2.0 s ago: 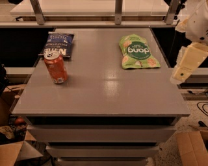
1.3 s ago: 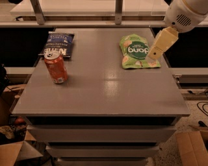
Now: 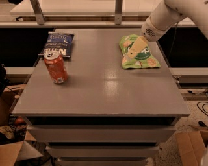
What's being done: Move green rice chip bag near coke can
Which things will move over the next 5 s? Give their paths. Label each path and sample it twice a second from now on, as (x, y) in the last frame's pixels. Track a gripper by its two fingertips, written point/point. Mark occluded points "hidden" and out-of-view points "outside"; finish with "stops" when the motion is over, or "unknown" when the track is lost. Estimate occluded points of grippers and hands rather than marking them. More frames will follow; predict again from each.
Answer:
robot gripper with yellow fingers: (127, 59)/(136, 40) (125, 63)/(134, 44) (127, 62)/(134, 47) (131, 57)/(135, 48) (137, 46)/(139, 44) (138, 41)/(139, 39) (137, 39)/(138, 37) (133, 42)/(136, 36) (127, 51)/(134, 35) (124, 55)/(133, 35) (123, 58)/(132, 38)

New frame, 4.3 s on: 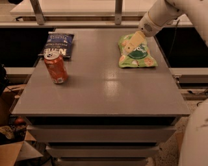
green rice chip bag: (136, 52) (136, 52) (136, 52) (136, 51) (135, 51) (135, 51) (134, 53) (134, 48) (128, 45) (120, 44) (111, 47)
robot gripper with yellow fingers: (125, 54)/(133, 34) (123, 57)/(133, 37) (122, 60)/(131, 41) (123, 60)/(131, 45) (126, 57)/(129, 50) (128, 55)/(131, 49) (133, 48)/(134, 44) (134, 43)/(135, 39) (128, 39)/(129, 35) (120, 38)/(120, 34) (112, 41)/(111, 37)

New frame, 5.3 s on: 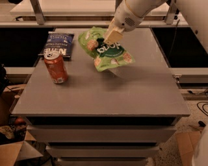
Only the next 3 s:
green rice chip bag: (105, 49) (96, 52) (88, 54) (87, 55) (86, 57) (88, 63) (89, 65)
robot gripper with yellow fingers: (106, 43)/(105, 39) (97, 45)/(96, 41) (88, 48)/(88, 44) (86, 49)/(86, 45) (84, 51)/(84, 47) (81, 59)/(85, 46) (80, 64)/(85, 44)

